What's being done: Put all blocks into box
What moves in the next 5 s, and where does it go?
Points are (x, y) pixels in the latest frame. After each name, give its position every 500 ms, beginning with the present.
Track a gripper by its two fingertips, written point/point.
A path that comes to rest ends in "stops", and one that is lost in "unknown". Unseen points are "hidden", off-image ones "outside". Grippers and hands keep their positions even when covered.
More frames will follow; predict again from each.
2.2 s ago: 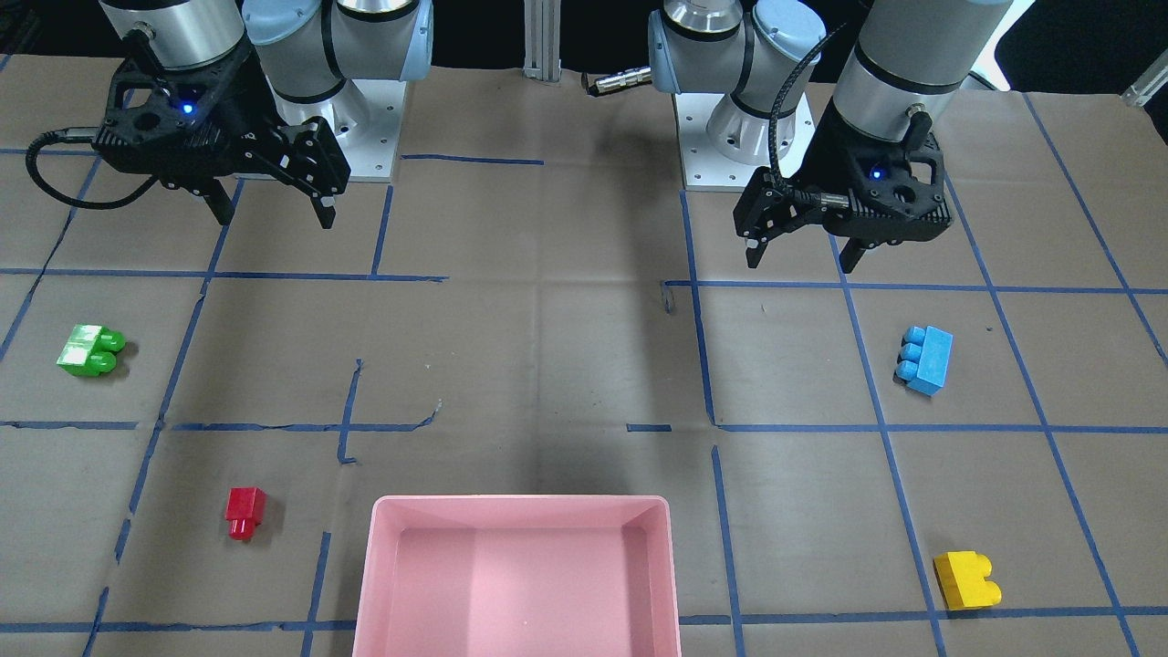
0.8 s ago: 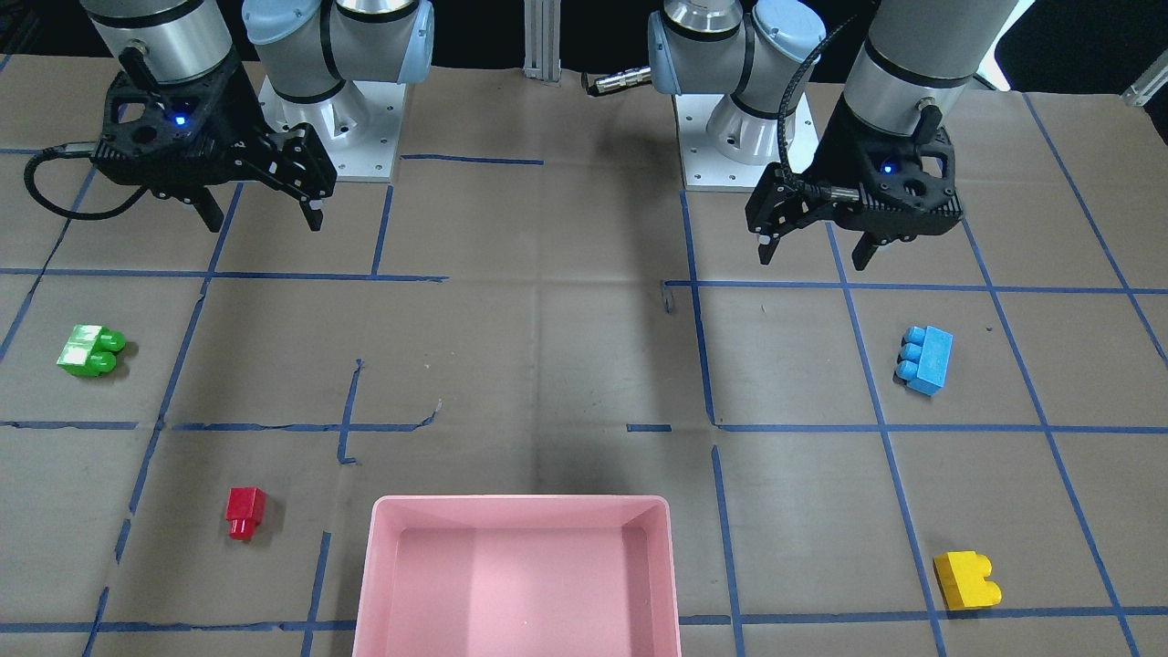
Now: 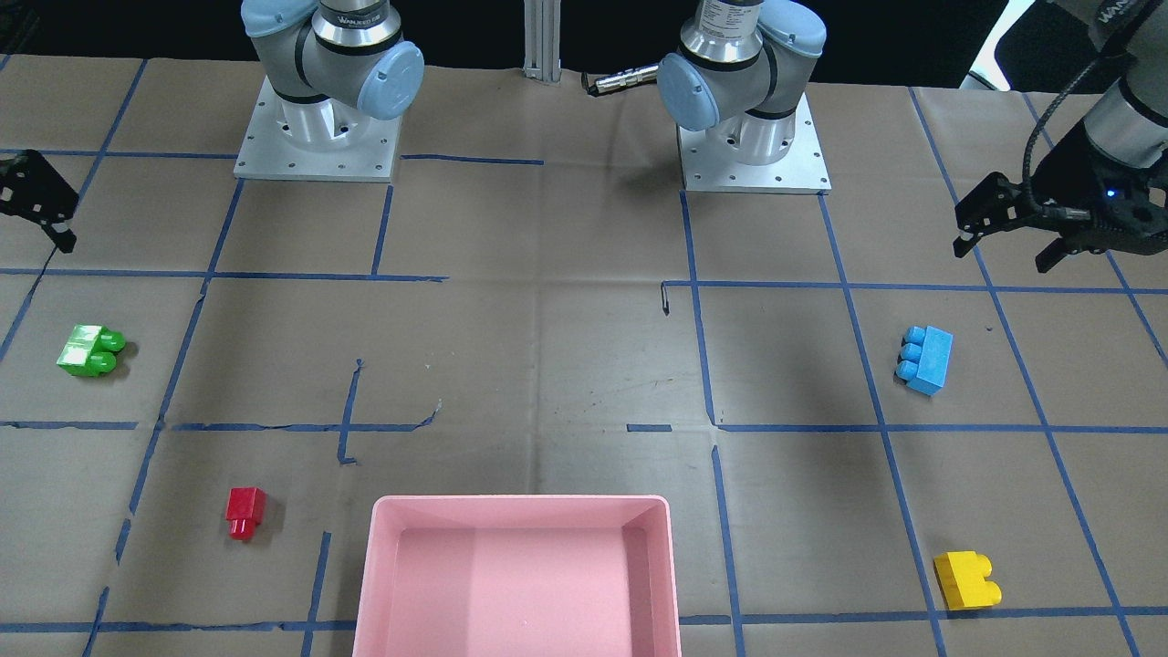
blue block: (925, 358) (925, 358) (925, 358) (925, 358) (925, 358) (925, 358) (925, 358) (927, 360) (930, 363) (952, 359) (1010, 341)
robot's left gripper: (1027, 270)/(950, 256) (1043, 269)/(971, 246) (1017, 307)/(948, 280) (976, 339)/(914, 309) (970, 378)/(910, 349) (959, 384)/(901, 356) (951, 382)/(896, 354) (947, 380)/(895, 354) (938, 377)/(901, 359) (956, 374)/(917, 356) (1049, 346)/(1002, 331)
robot's right gripper: (72, 249)/outside (66, 283)/outside (90, 317)/(18, 320) (86, 339)/(16, 337) (98, 350)/(31, 348) (119, 354)/(55, 352) (118, 351)/(61, 349) (106, 342)/(64, 340) (33, 306)/outside outside (166, 425)/(96, 421)

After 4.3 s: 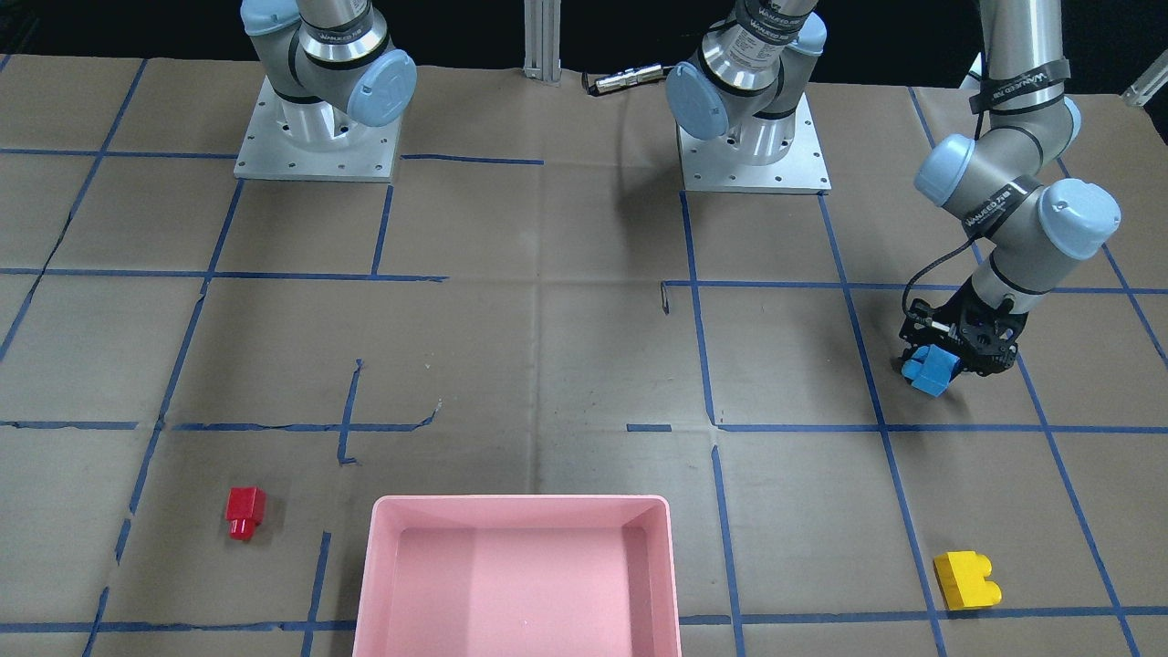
green block: hidden hidden hidden (469, 587) (485, 613) (496, 630) stops
blue block: (933, 365) (991, 347) (1049, 329) (1062, 349) (985, 443) (884, 517) (733, 552) (582, 588) (599, 606) (617, 624) (617, 624)
robot's left gripper: (944, 376)/(906, 358) (1009, 360)/(965, 343) (1106, 323)/(1056, 314) (1090, 346)/(1039, 346) (1022, 456)/(967, 460) (906, 544)/(847, 550) (717, 572)/(658, 581) (610, 589)/(554, 595) (605, 605)/(545, 611) (660, 606)/(569, 616) (832, 567)/(734, 577)
robot's right gripper: outside (79, 377)/(10, 372) (362, 509)/(297, 503) (526, 574)/(466, 569) (550, 586)/(467, 582) (471, 578)/(377, 572) (281, 501)/(178, 499) (240, 492)/(146, 490) (239, 515)/(154, 515) (278, 511)/(204, 515) (281, 500)/(210, 503)

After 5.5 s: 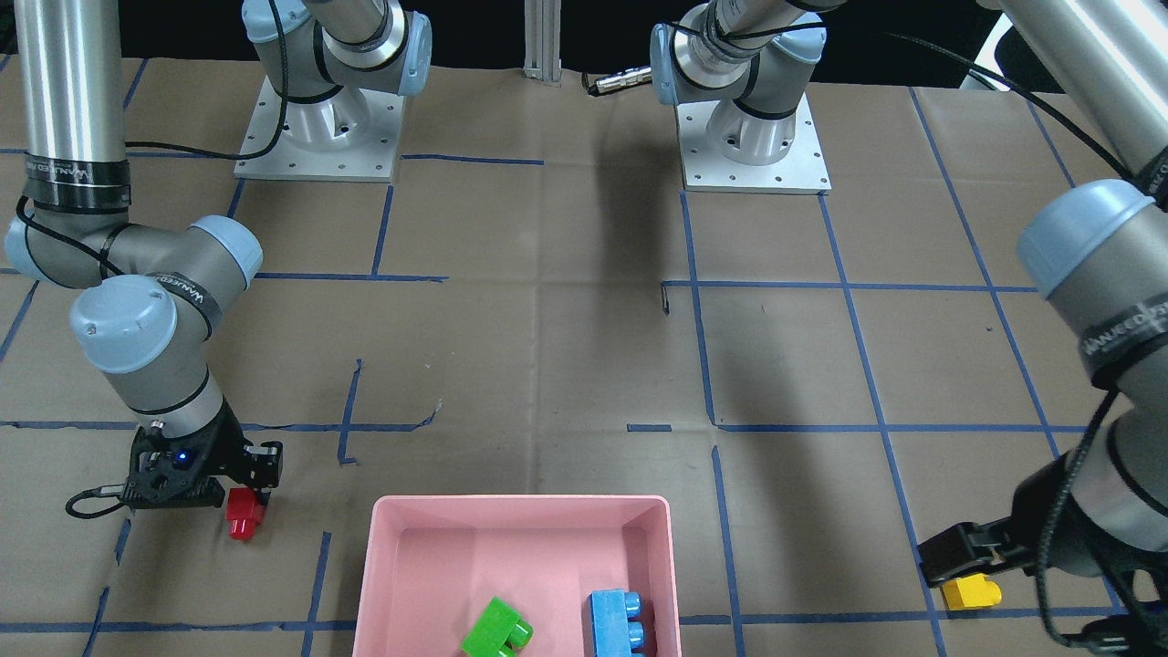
red block: (245, 513) (228, 503) (199, 489) (362, 560) (491, 620) (503, 613) (511, 608) stops
yellow block: (967, 580) (967, 580) (967, 580) (967, 580) (967, 580) (969, 581) (984, 582) (1023, 581) (1007, 580) (879, 580) (752, 580)
robot's left gripper: (1011, 565)/(921, 576) (1120, 545)/(1045, 565) (1106, 557)/(1035, 573) (1042, 567)/(974, 573) (1003, 563)/(938, 567) (999, 570)/(935, 573) (986, 575)/(942, 577) (1001, 579)/(957, 580) (1079, 564)/(1029, 563) (1033, 559)/(977, 560) (801, 560)/(743, 569)
robot's right gripper: (263, 497)/(221, 499) (244, 483)/(216, 484) (231, 472)/(198, 477) (412, 538)/(380, 550) (503, 590)/(472, 600) (519, 572)/(443, 596) (469, 508)/(376, 531) (384, 355)/(284, 367) (380, 245)/(287, 253) (378, 219)/(289, 224) (358, 224)/(269, 225)

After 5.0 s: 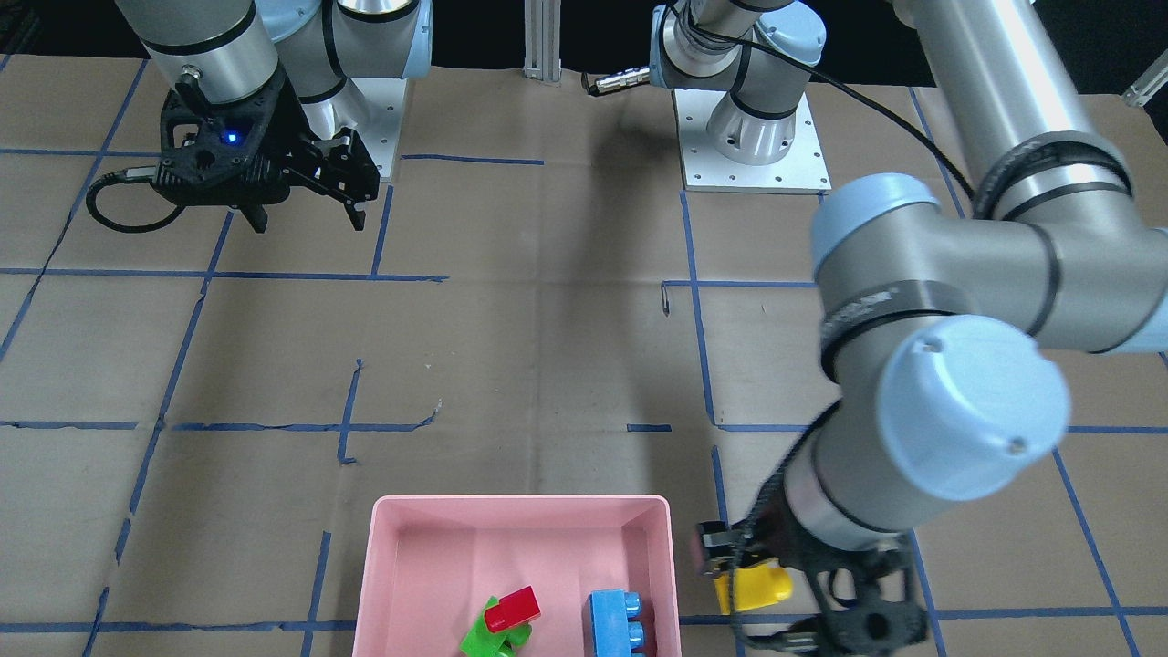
yellow block: (752, 580) (684, 595) (616, 610) (548, 624) stops
robot's left gripper: (801, 560)/(743, 569) (664, 576)/(608, 584) (634, 609)/(574, 618) (672, 587)/(582, 597) (787, 470)/(691, 471) (842, 335)/(748, 325) (848, 300)/(755, 288) stops
robot's right gripper: (358, 224)/(269, 225) (354, 225)/(264, 226) (354, 225)/(264, 226) (354, 226)/(264, 227) (339, 229)/(248, 228) (325, 235)/(232, 232) (307, 240)/(213, 235) stops

